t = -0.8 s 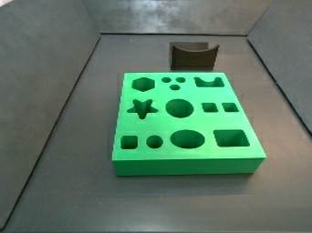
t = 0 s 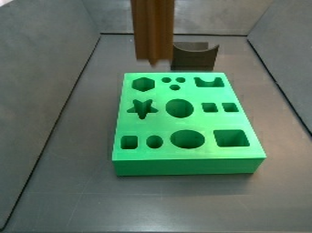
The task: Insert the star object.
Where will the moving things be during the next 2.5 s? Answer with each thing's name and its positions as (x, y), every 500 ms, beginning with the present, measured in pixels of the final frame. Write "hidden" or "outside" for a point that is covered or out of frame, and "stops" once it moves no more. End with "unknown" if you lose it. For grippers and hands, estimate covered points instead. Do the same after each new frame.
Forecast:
brown star peg: (153, 27) (149, 47) (145, 67) (141, 83) (138, 85) (138, 87)

